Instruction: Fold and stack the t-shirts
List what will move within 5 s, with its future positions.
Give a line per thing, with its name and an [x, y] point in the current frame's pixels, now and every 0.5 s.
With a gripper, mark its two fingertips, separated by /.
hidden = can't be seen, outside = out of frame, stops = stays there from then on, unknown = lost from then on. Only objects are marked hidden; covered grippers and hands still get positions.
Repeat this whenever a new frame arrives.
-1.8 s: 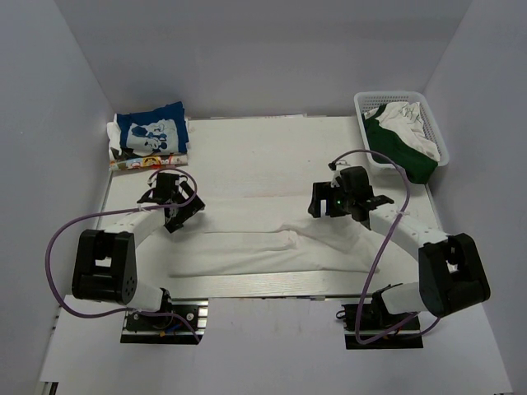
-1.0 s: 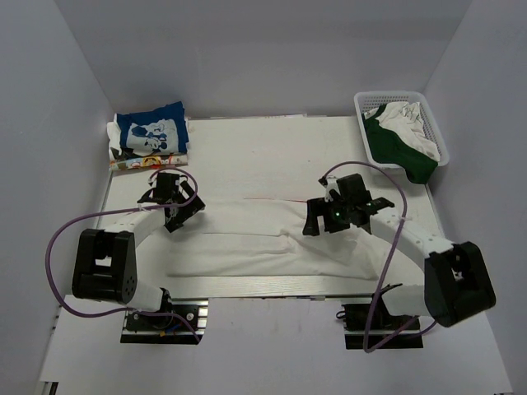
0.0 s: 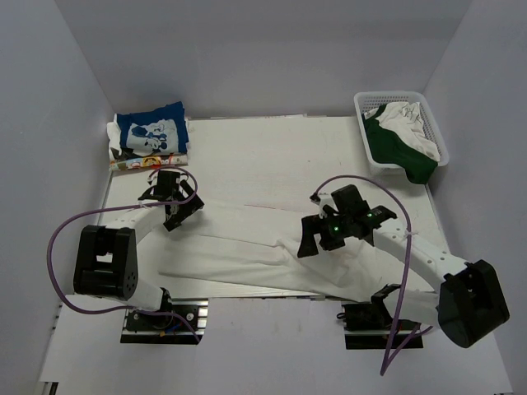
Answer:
white t-shirt with red Coca-Cola print: [268, 244] [266, 244] [260, 244] [254, 244] [253, 244] stops
robot's left gripper: [179, 223]/[199, 207] [178, 223]/[198, 208] [177, 223]/[197, 208] [168, 219]/[189, 205] [167, 218]/[188, 204] [167, 218]/[188, 204] [167, 218]/[188, 204] [166, 217]/[188, 204] [162, 219]/[182, 204] [164, 218]/[185, 203] [186, 220]/[208, 207]
robot's right gripper: [298, 255]/[316, 250] [281, 293]/[294, 282] [282, 259]/[303, 250] [297, 297]/[316, 291] [318, 253]/[344, 255] [322, 233]/[346, 241] [332, 247]/[338, 249] [341, 230]/[341, 230] [350, 236]/[362, 241] [328, 221]/[351, 228] [311, 239]/[333, 246]

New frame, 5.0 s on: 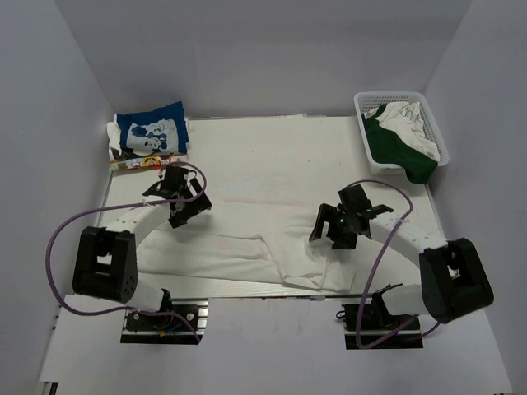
white t-shirt with red Coca-Cola print: [251, 242] [255, 222] [256, 214] [257, 213] [266, 207] [277, 199] [277, 199] [277, 199] [277, 199] [278, 196] [280, 177]
robot's left gripper: [186, 221]/[208, 208] [207, 231]/[229, 219] [204, 228]/[228, 218] [203, 260]/[230, 256] [239, 256]/[265, 259] [275, 253]/[302, 258] [221, 253]/[248, 250] [222, 263]/[242, 258] [236, 264]/[237, 263] [246, 254]/[247, 253] [249, 210]/[250, 210]
robot's right gripper: [311, 239]/[333, 246] [300, 165]/[321, 174] [301, 146]/[322, 153] [302, 187]/[324, 190] [286, 152]/[306, 158] [287, 138]/[305, 144] [300, 185]/[323, 187] [302, 270]/[324, 273] [300, 276]/[306, 278] [304, 266]/[304, 266] [304, 218]/[304, 218]

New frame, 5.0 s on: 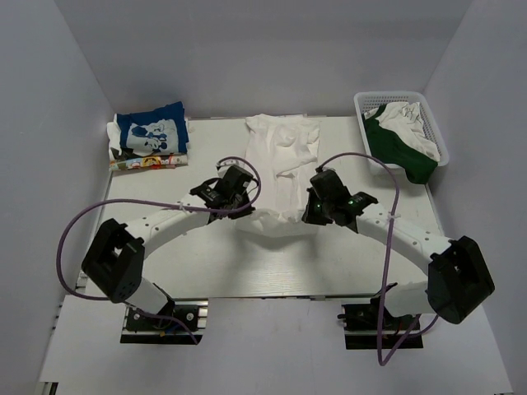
white t-shirt with red Coca-Cola print: [280, 177] [281, 170] [279, 168] [280, 166] [281, 162] [281, 161] [281, 161] [281, 161] [281, 167] [277, 184] [271, 191]
robot's left gripper: [249, 210]/[250, 210] [250, 179]/[251, 178] [243, 171]/[262, 166] [223, 185]/[247, 179] [218, 206]/[242, 201] [223, 208]/[242, 204] [230, 204]/[242, 203] [234, 199]/[238, 199] [237, 204]/[237, 204] [237, 202]/[237, 202] [236, 185]/[236, 185]
robot's right gripper: [304, 218]/[304, 218] [310, 190]/[310, 190] [295, 176]/[314, 181] [284, 183]/[305, 186] [255, 167]/[273, 172] [286, 166]/[306, 171] [300, 206]/[320, 211] [296, 208]/[312, 212] [304, 215]/[304, 215] [315, 221]/[315, 221] [313, 203]/[313, 203]

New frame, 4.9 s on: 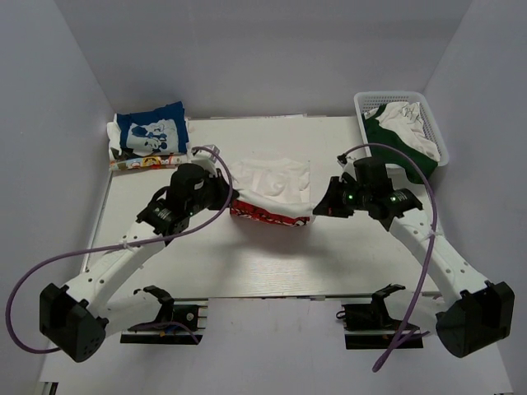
white t-shirt with red Coca-Cola print: [271, 192] [270, 189] [269, 187] [268, 186] [268, 186] [268, 184] [268, 184] [269, 183] [260, 177] [232, 159] [186, 132]
robot's left gripper: [237, 192]/[237, 192] [235, 165]/[235, 165] [229, 159]/[240, 156] [226, 160]/[249, 154] [236, 165]/[257, 160] [233, 161]/[254, 154] [220, 166]/[244, 160] [233, 187]/[247, 185] [239, 177]/[240, 177] [204, 147]/[205, 147] [157, 107]/[158, 107]
robot's right gripper: [314, 211]/[314, 211] [311, 180]/[311, 180] [301, 159]/[307, 164] [298, 149]/[314, 159] [283, 161]/[298, 170] [286, 156]/[299, 165] [302, 163]/[320, 168] [309, 193]/[329, 197] [317, 188]/[339, 191] [325, 188]/[348, 191] [327, 188]/[351, 191]

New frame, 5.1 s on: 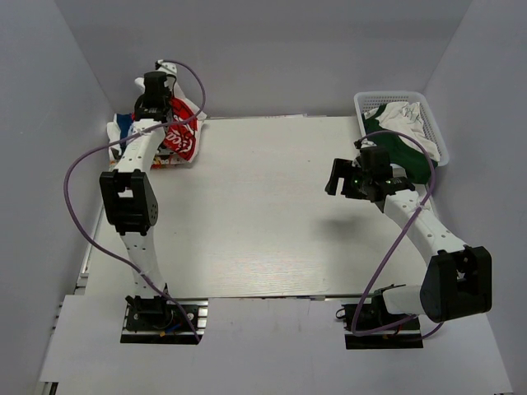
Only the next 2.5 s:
white t-shirt with red Coca-Cola print: [175, 125] [165, 122] [156, 126] [151, 128] [150, 128] [147, 129]
robot's left gripper: [149, 104]/[150, 104] [130, 106]/[132, 106] [116, 130]/[118, 130] [113, 139]/[114, 138] [98, 150]/[117, 136] [114, 121]/[136, 104]

